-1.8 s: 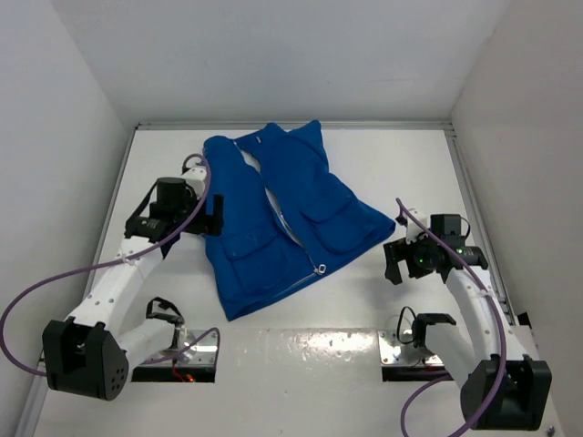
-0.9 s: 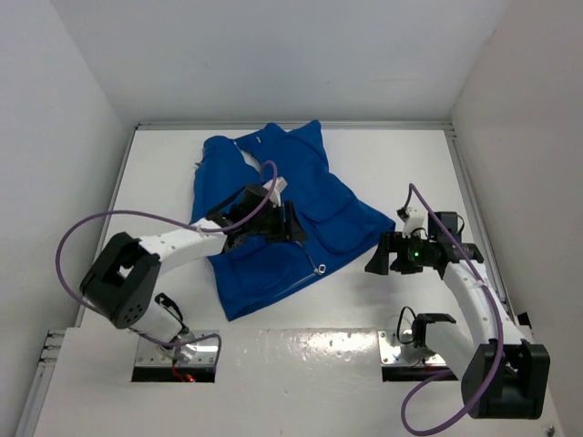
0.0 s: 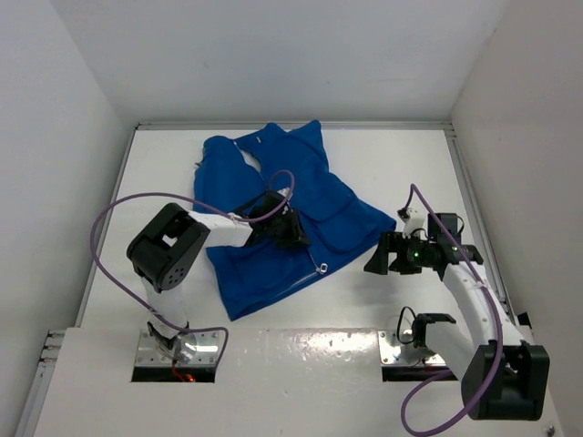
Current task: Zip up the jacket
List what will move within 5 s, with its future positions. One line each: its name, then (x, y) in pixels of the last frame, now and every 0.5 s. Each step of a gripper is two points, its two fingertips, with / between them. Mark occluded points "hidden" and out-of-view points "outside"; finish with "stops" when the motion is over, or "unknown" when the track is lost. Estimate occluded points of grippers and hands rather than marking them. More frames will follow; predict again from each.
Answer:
robot's left gripper: (302, 245)/(310, 243) (320, 250)/(326, 248) (324, 253)/(326, 253) (332, 253)/(332, 253) (326, 258)/(326, 258) (329, 256)/(329, 256) (332, 255)/(332, 255) (336, 257)/(336, 257) stops
robot's right gripper: (365, 267)/(388, 267) (365, 269)/(387, 268) (364, 269)/(386, 269) (354, 259)/(371, 258) (336, 261)/(347, 255) (334, 266)/(343, 262) (332, 268)/(336, 266) (332, 268)/(336, 266) (334, 267)/(335, 267) (334, 272)/(342, 269) (336, 269)/(348, 265)

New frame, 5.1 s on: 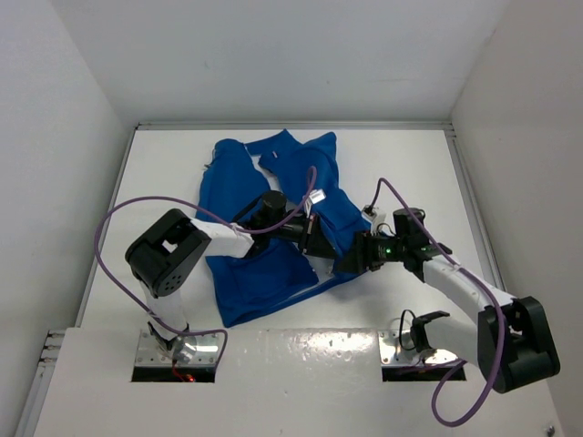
blue zip-up jacket: (281, 228) (281, 228) (281, 228) (281, 228) (290, 217) (299, 205) (304, 198) (304, 198) (302, 198) stops
robot's left gripper: (339, 257)/(339, 257) (341, 259)/(341, 259) (330, 244)/(333, 245) (254, 231)/(256, 232) (248, 246)/(248, 246) (258, 205)/(258, 205) (266, 222)/(275, 228) (284, 241)/(289, 244) (275, 236)/(275, 236) (234, 217)/(234, 217) (240, 237)/(240, 237)
robot's right gripper: (335, 267)/(346, 264) (336, 266)/(337, 266) (341, 269)/(342, 269) (350, 267)/(350, 267) (352, 263)/(353, 263) (352, 262)/(353, 262) (351, 260)/(351, 260) (357, 256)/(357, 256) stops

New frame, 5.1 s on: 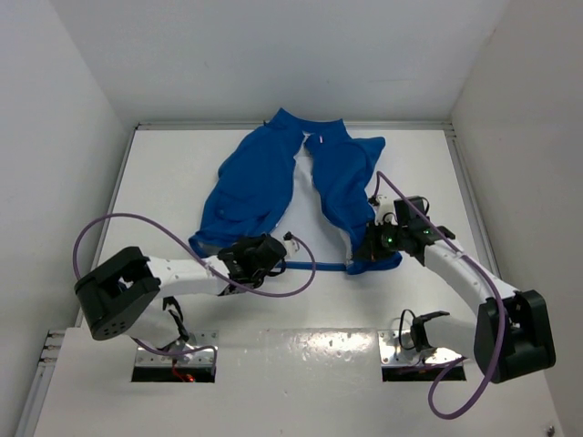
robot's left gripper: (242, 237)/(242, 237) (248, 226)/(258, 239) (241, 246)/(252, 259) (244, 252)/(254, 263) (267, 238)/(277, 273) (274, 244)/(280, 281) (272, 253)/(281, 268) (241, 253)/(254, 266) (239, 248)/(252, 259) stops

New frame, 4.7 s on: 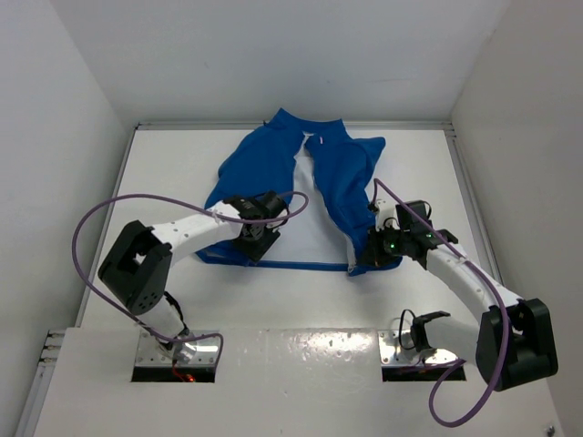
blue zip-up jacket: (299, 198) (299, 198) (299, 198) (299, 198) (299, 198) (299, 198) (302, 198) (306, 202) (307, 210) (309, 219) (308, 220)
robot's left gripper: (239, 249)/(252, 259) (240, 250)/(254, 262) (238, 256)/(253, 268) (240, 257)/(253, 268) (241, 254)/(253, 264) (242, 256)/(242, 256) (281, 208)/(281, 208) (297, 219)/(297, 219) (299, 226)/(299, 226) (306, 237)/(306, 237) (306, 235)/(306, 235)
robot's right gripper: (359, 261)/(360, 261) (359, 261)/(360, 261) (359, 261)/(360, 261) (359, 261)/(360, 261) (359, 261)/(360, 261) (359, 261)/(360, 261) (350, 257)/(350, 257) (336, 246)/(337, 246) (325, 242)/(325, 242) stops

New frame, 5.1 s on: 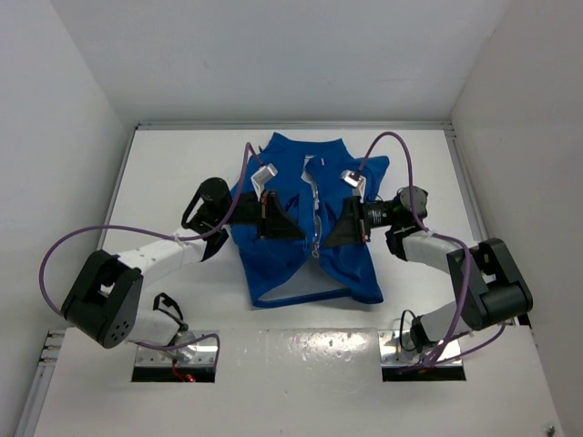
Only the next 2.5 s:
robot's left gripper: (306, 234)/(306, 234) (306, 235)/(306, 235) (305, 238)/(305, 238) (304, 241)/(304, 241) (306, 246)/(305, 250) (311, 246)/(311, 246)

